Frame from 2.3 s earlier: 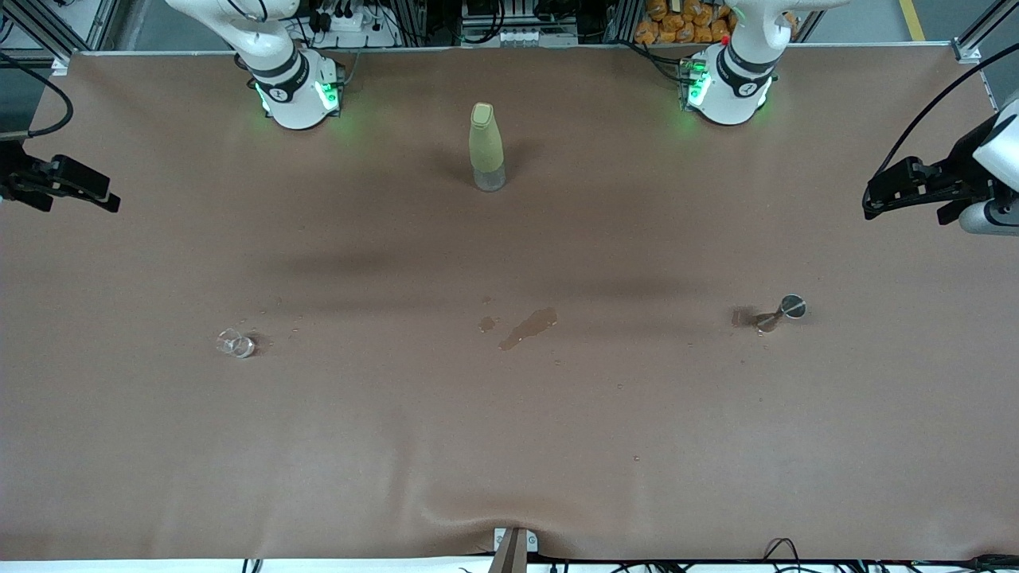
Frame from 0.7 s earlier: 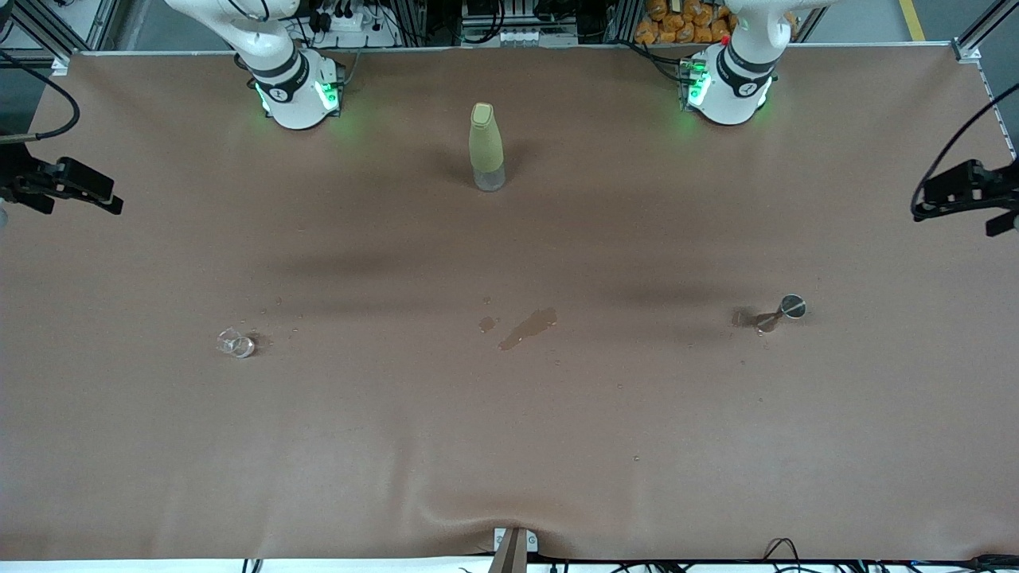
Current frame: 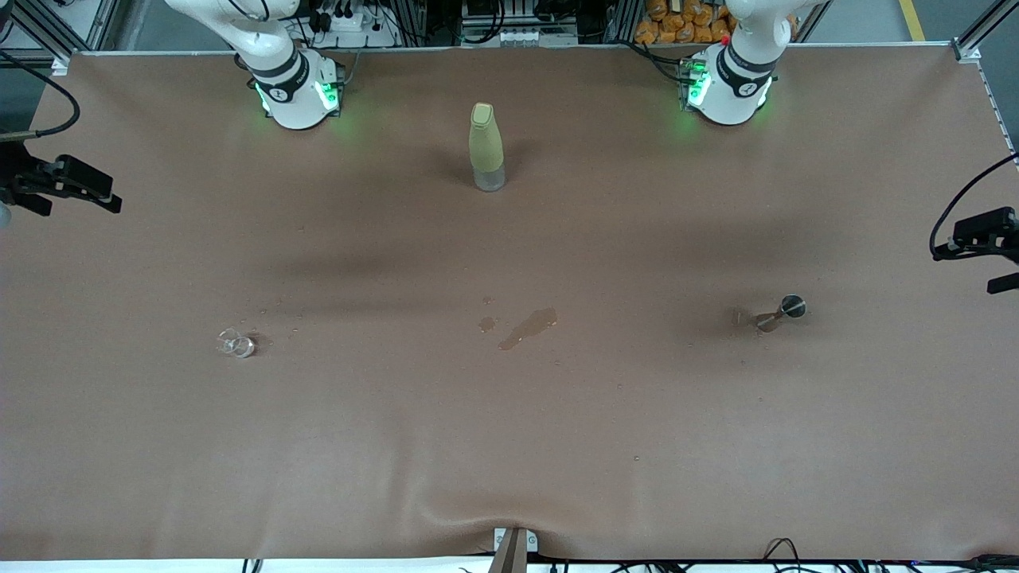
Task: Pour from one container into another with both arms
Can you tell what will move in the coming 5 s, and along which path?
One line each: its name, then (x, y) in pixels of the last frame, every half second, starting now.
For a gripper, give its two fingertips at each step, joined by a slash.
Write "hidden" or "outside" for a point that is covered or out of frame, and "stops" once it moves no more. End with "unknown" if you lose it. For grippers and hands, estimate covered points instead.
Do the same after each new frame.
robot's left gripper: (936, 259)/(984, 289) (935, 274)/(965, 309) (904, 290)/(922, 330) (884, 292)/(897, 334) (825, 309)/(833, 351) (795, 304)/(798, 347) (788, 301)/(791, 344) (783, 296)/(784, 338) (775, 304)/(776, 327) (771, 309)/(771, 323) (771, 311)/(771, 321)
robot's right gripper: (53, 211)/(117, 207) (28, 221)/(91, 195) (10, 248)/(56, 198) (3, 268)/(30, 213) (25, 289)/(47, 235) (87, 323)/(102, 273) (141, 344)/(153, 299) (164, 358)/(181, 317) (192, 359)/(210, 320) (218, 356)/(236, 319) (219, 358)/(238, 320)

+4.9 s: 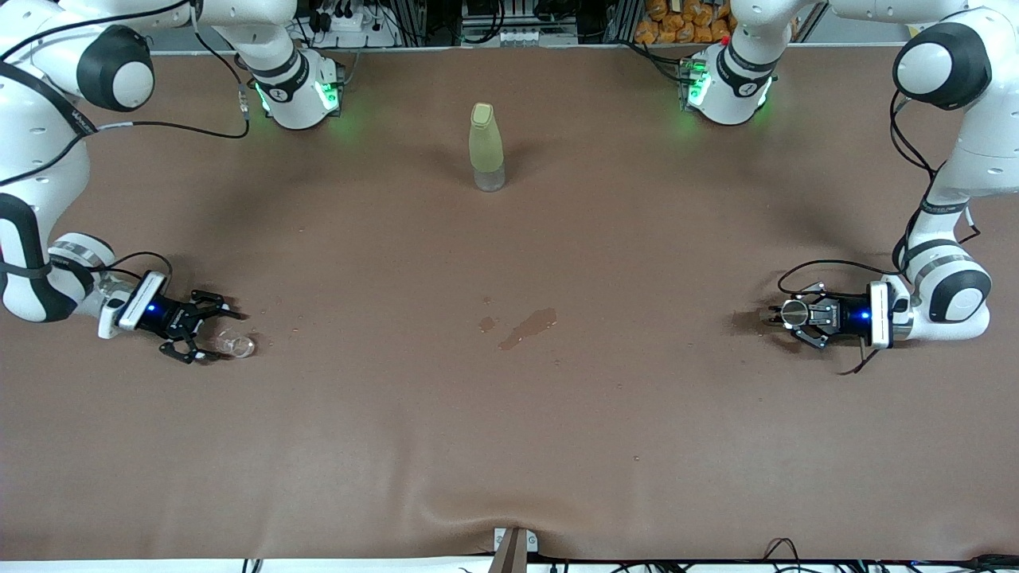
small clear glass: (236, 342) (236, 342) (236, 342) (240, 343) (245, 344) (251, 345) (257, 345) (270, 342) (276, 327) (285, 301) (303, 276)
metal jigger: (783, 317) (764, 326) (712, 331) (614, 334) (552, 336) (535, 335) (519, 334) (506, 331) (496, 329) stops
robot's left gripper: (771, 310)/(771, 320) (754, 323)/(754, 333) (701, 328)/(701, 338) (572, 345)/(572, 355) (540, 336)/(540, 346) (513, 333)/(513, 343) (512, 333)/(512, 343) (494, 328)/(494, 338) (490, 327)/(490, 337) stops
robot's right gripper: (219, 356)/(238, 319) (219, 361)/(240, 324) (227, 364)/(248, 328) (241, 370)/(262, 333) (252, 371)/(269, 340) (267, 361)/(271, 354) (284, 364)/(287, 356) (304, 355)/(306, 347) (308, 337)/(309, 328) (316, 304)/(317, 294) (342, 284)/(343, 274)

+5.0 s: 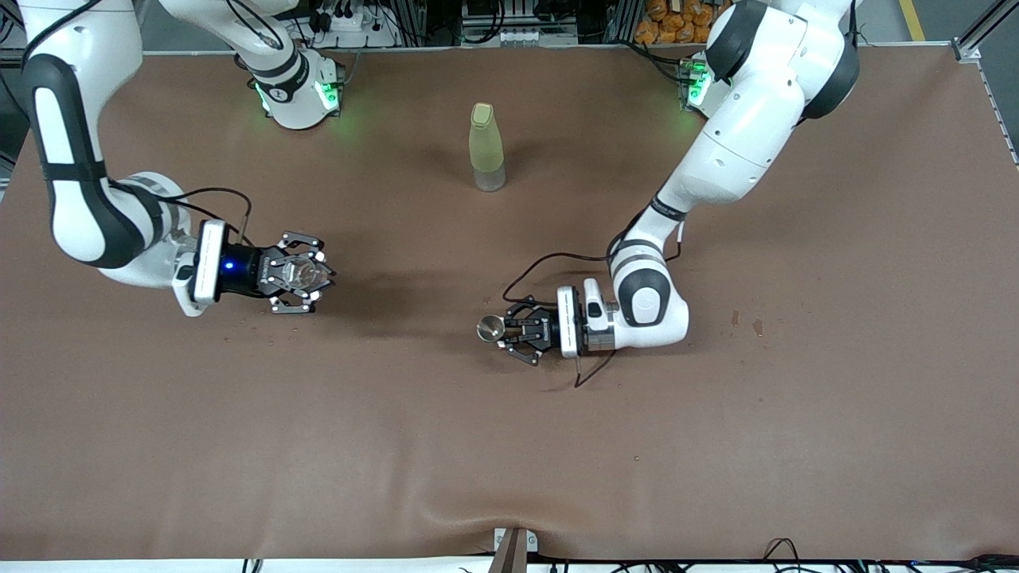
small clear glass: (304, 275) (351, 268) (397, 260) (444, 252) (447, 258) (449, 273) (449, 275) (448, 274) stops
metal jigger: (492, 331) (479, 323) (465, 315) (452, 306) (452, 307) (452, 306) (452, 307) stops
robot's left gripper: (484, 329)/(484, 339) (459, 317)/(459, 327) (453, 312)/(453, 322) (444, 306)/(444, 316) stops
robot's right gripper: (344, 283)/(345, 274) (382, 281)/(383, 271) (436, 274)/(438, 264) (480, 260)/(482, 250) (482, 266)/(484, 257) (482, 283)/(484, 274) (483, 284)/(485, 276) (484, 283)/(486, 274) (483, 280)/(485, 270) stops

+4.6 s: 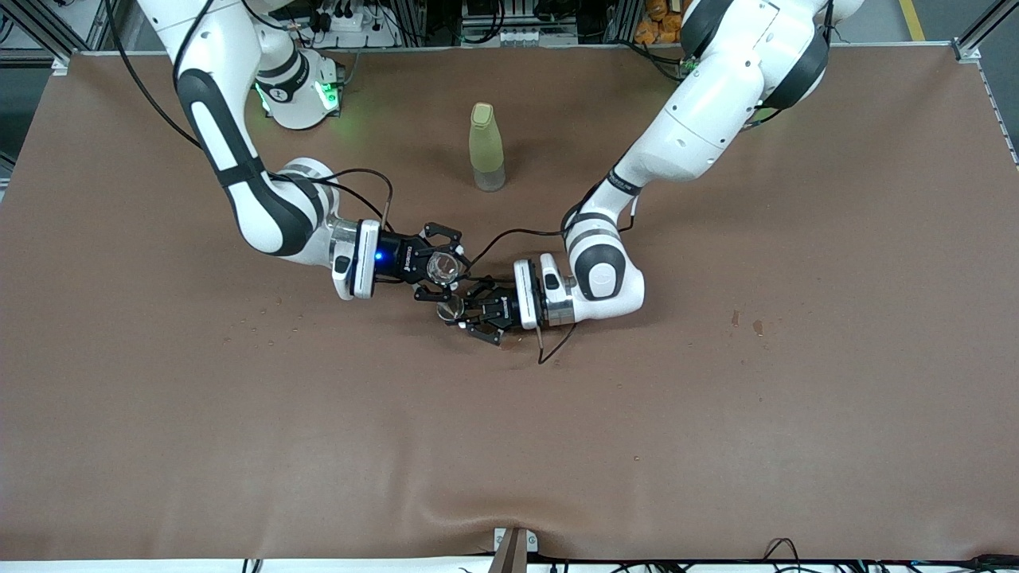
robot's right gripper: (481, 275)/(483, 266) (481, 273)/(482, 264) (484, 269)/(485, 261) (487, 266)/(488, 258) (488, 264)/(489, 257) (489, 261)/(489, 255) stops

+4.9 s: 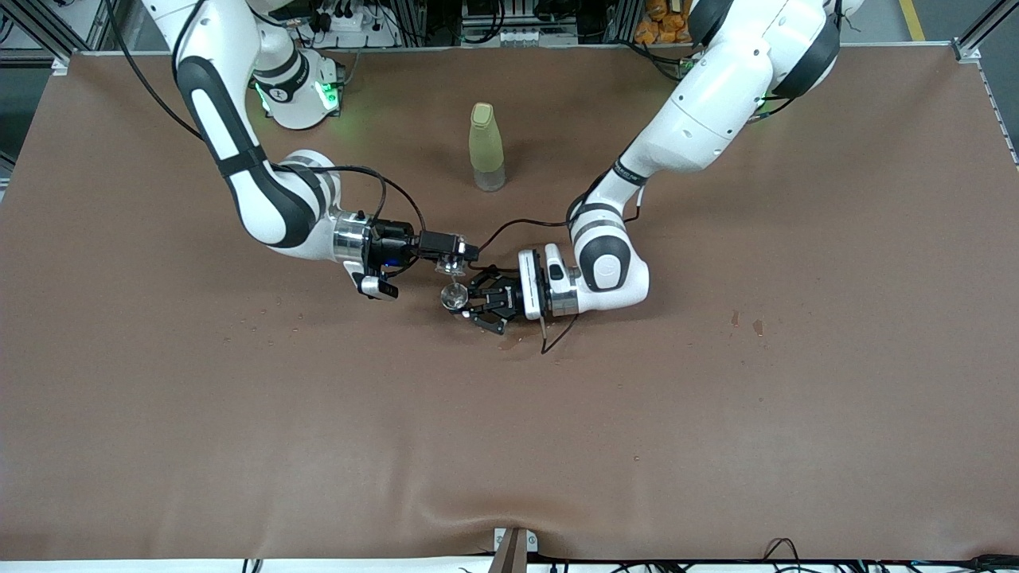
small clear glass: (452, 263) (442, 256) (431, 250) (393, 244) (310, 239) (248, 243) (231, 258) (241, 277) (253, 285) (261, 300) (267, 313)
metal jigger: (455, 301) (454, 298) (452, 296) (469, 310) (552, 335) (670, 332) (742, 318) (755, 312) stops
robot's left gripper: (448, 301)/(449, 311) (444, 296)/(445, 306) (442, 293)/(442, 303) (457, 306)/(458, 316) (521, 341)/(523, 352) (655, 336)/(656, 346) (747, 312)/(748, 322) (740, 309)/(741, 319) (751, 308)/(753, 318) (751, 308)/(752, 317) (754, 298)/(759, 329)
robot's right gripper: (490, 255)/(489, 253) (488, 254)/(487, 252) (484, 244)/(483, 238) (440, 235)/(439, 225) (350, 237)/(348, 226) (283, 243)/(282, 233) (264, 261)/(264, 252) (275, 279)/(275, 271) (285, 287)/(285, 280) (293, 304)/(293, 296) (295, 318)/(296, 311)

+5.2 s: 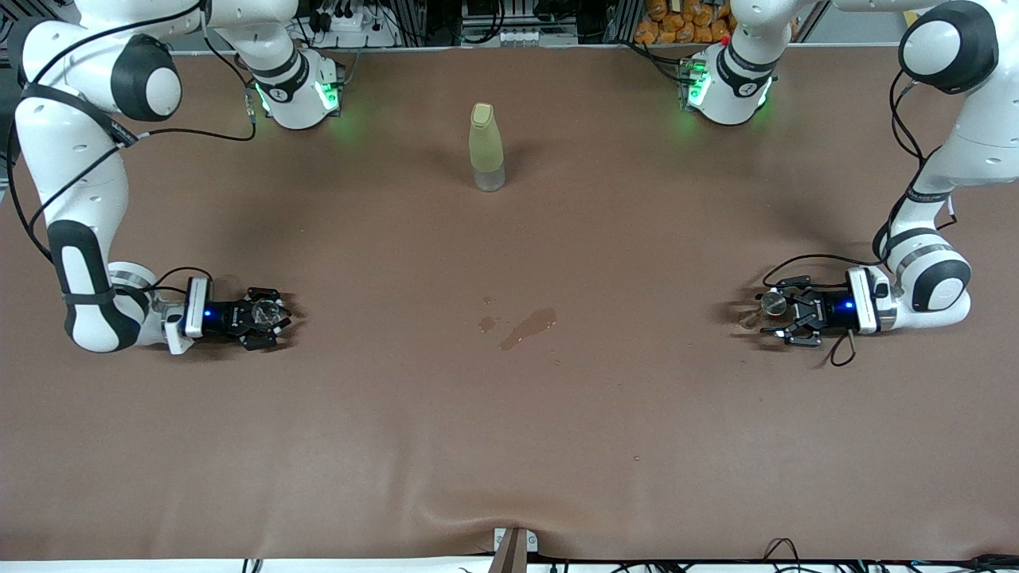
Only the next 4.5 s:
robot's left gripper: (758, 299)/(762, 330) (785, 300)/(789, 331) (837, 295)/(840, 330) (897, 274)/(909, 314) (958, 242)/(988, 278) (916, 241)/(963, 262) (914, 229)/(981, 244) (896, 227)/(965, 232) (861, 212)/(929, 216) (856, 209)/(926, 208)
robot's right gripper: (296, 320)/(296, 313) (295, 326)/(296, 314) (282, 342)/(286, 303) (238, 337)/(240, 296) (167, 319)/(172, 276) (85, 281)/(107, 240) (47, 220)/(86, 190) (49, 183)/(104, 167) (74, 144)/(138, 135) (45, 132)/(111, 127)

